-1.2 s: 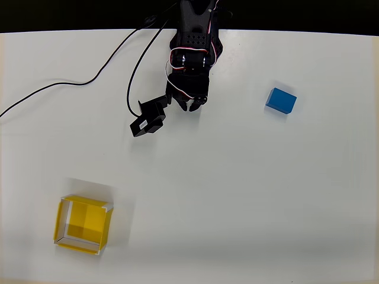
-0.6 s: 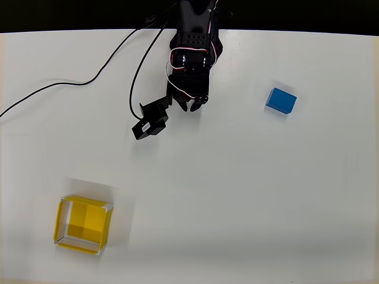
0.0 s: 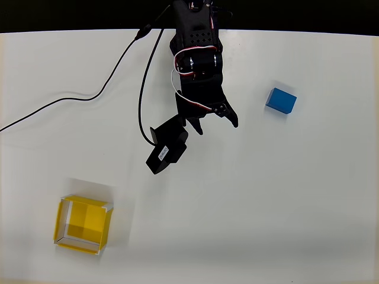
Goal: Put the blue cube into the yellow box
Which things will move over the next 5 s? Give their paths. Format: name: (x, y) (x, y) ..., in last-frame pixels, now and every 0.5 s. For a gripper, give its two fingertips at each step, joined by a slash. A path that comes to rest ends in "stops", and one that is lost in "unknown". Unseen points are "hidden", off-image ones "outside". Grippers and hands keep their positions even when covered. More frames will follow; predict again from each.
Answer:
blue cube: (281, 101) hidden hidden hidden (281, 101) (281, 101) (278, 107) (253, 146) (177, 196) (99, 215) (77, 220)
gripper: (202, 135)/(232, 131) (249, 132)/(279, 117) (273, 115)/(297, 96) (277, 111)/(298, 90) (279, 109)/(297, 89) (277, 107)/(290, 92) (274, 111)/(283, 100) (251, 155)/(263, 146) (165, 203)/(181, 202) (87, 219)/(104, 226) (62, 220)/(75, 230)

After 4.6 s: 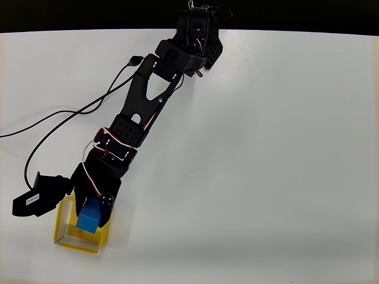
blue cube: (89, 216) (74, 221) (68, 226) (68, 229) (81, 223) (85, 218) stops
gripper: (79, 219)/(95, 227) (61, 221)/(74, 231) (55, 230)/(69, 240) (57, 232)/(70, 242) (60, 235)/(76, 247) (69, 228)/(83, 238) (114, 215)/(124, 220) (166, 183)/(178, 185) (177, 146)/(187, 147) (184, 118)/(186, 118) (186, 110)/(186, 110)

